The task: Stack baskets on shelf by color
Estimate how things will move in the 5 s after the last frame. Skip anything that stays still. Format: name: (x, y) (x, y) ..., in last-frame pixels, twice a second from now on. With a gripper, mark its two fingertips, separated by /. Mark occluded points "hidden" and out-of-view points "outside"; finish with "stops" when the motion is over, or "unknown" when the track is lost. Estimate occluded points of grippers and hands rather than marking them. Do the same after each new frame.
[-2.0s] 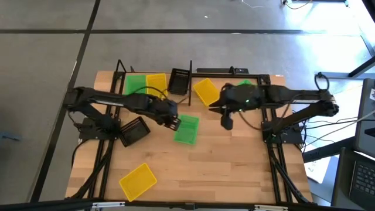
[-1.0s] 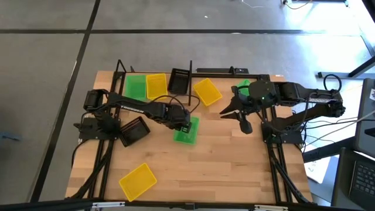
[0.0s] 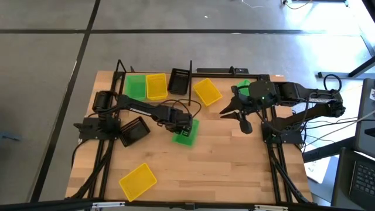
green plastic basket: (186, 131) (170, 115) (155, 99) (138, 81) (137, 83) (138, 85) (137, 87) stops
robot's left gripper: (178, 129)/(180, 130) (175, 121)/(175, 121) (145, 98)/(145, 98) (127, 80)/(127, 80) (127, 80)/(127, 80) (129, 82)/(129, 82) (127, 81)/(129, 82) (127, 81)/(129, 82) (127, 83)/(127, 83) (127, 85)/(127, 85) (139, 104)/(139, 104)
robot's right gripper: (220, 117)/(220, 114) (220, 116)/(219, 113) (220, 117)/(219, 114) (219, 112)/(218, 108) (219, 111)/(218, 108) (219, 111)/(218, 108) (219, 111)/(218, 108) (218, 106)/(217, 103) stops

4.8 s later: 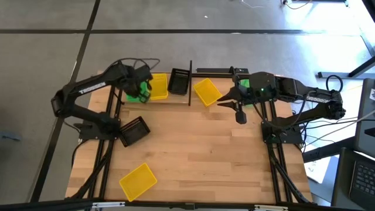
yellow plastic basket: (207, 92) (207, 92) (207, 92) (207, 92) (207, 92) (207, 92) (205, 93) (209, 108) (200, 134) (197, 137) (195, 140)
robot's left gripper: (137, 94)/(137, 94) (140, 120)/(140, 120) (139, 128)/(139, 128) stops
robot's right gripper: (217, 105)/(217, 101) (220, 107)/(219, 104) (217, 109)/(217, 106) (204, 105)/(206, 103) (205, 103)/(207, 101) (204, 102)/(206, 101) (204, 105)/(205, 104) (218, 122)/(218, 122) (214, 134)/(214, 134) (210, 139)/(208, 138) (209, 138)/(205, 136)

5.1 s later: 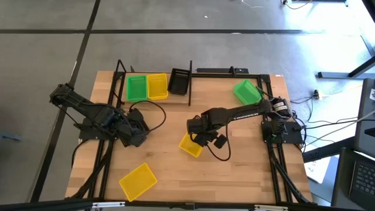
yellow plastic basket: (194, 141) (194, 140) (194, 140) (195, 139) (195, 139) (195, 139) (195, 139) (194, 139) (193, 140) (192, 137) (176, 111)
robot's left gripper: (139, 128)/(139, 128) (140, 124)/(141, 126) (158, 120)/(160, 122) (174, 128)/(176, 130) (185, 134)/(187, 135) (187, 133)/(189, 135) (186, 132)/(188, 134) (186, 133)/(188, 135) (188, 135)/(189, 136) (189, 131)/(189, 131) (172, 108)/(172, 108)
robot's right gripper: (207, 137)/(204, 135) (202, 134)/(199, 131) (207, 121)/(204, 117) (218, 114)/(215, 109) (224, 112)/(221, 107) (225, 112)/(222, 107) (225, 112)/(222, 107) (225, 112)/(222, 107) (224, 107)/(222, 102) (224, 107)/(222, 102) (221, 105)/(219, 99)

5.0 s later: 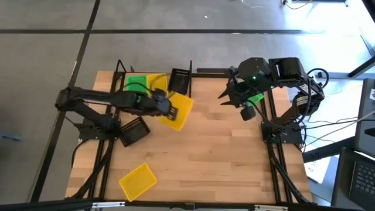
yellow plastic basket: (176, 111) (163, 86) (159, 82) (158, 82) (159, 83) (159, 85) stops
robot's left gripper: (172, 108)/(172, 108) (156, 86)/(156, 86) (149, 80)/(149, 80) (150, 82)/(150, 82) (151, 81)/(151, 81) (151, 83)/(153, 83) (149, 79)/(151, 79) (151, 79)/(151, 79) (150, 84)/(150, 84) (153, 90)/(153, 90) (150, 117)/(150, 117)
robot's right gripper: (221, 105)/(219, 99) (216, 87)/(216, 82) (216, 88)/(215, 83) (216, 88)/(215, 83) (215, 88)/(215, 83) (215, 88)/(215, 83) (215, 88)/(215, 83) (215, 88)/(214, 82) (215, 88)/(214, 82) (225, 90)/(225, 85) (235, 94)/(235, 88)

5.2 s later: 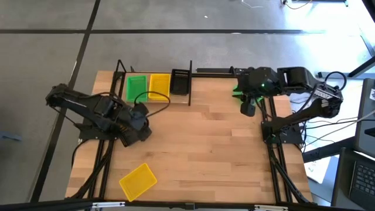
black plastic basket: (134, 131) (134, 131) (134, 131) (134, 131) (134, 131) (134, 131) (134, 131) (134, 131) (134, 131) (136, 129) (149, 125)
robot's left gripper: (148, 126)/(148, 126) (143, 132)/(145, 134) (147, 135)/(149, 137) (143, 132)/(145, 134) (139, 133)/(141, 135) (143, 134)/(145, 136) (141, 133)/(143, 135) (142, 132)/(144, 134) (146, 129)/(148, 131) (150, 129)/(150, 130) (159, 138)/(159, 138)

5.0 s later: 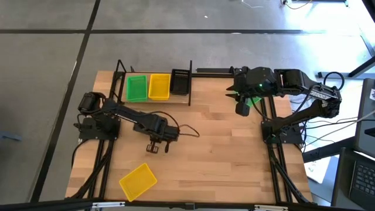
black plastic basket: (149, 125) (167, 130) (172, 134) stops
robot's left gripper: (159, 138)/(159, 138) (173, 146)/(173, 146) (175, 147)/(175, 147) (177, 147)/(176, 148) (174, 142)/(174, 142) (168, 116)/(168, 116) (155, 108)/(155, 108) (148, 112)/(148, 112) stops
robot's right gripper: (226, 95)/(227, 90) (224, 94)/(225, 89) (224, 94)/(225, 89) (224, 94)/(225, 89) (223, 97)/(224, 92) (220, 105)/(221, 100) (202, 116)/(204, 112) (187, 124)/(190, 122) (183, 129)/(186, 127) (181, 131)/(184, 129) (181, 132)/(183, 130)

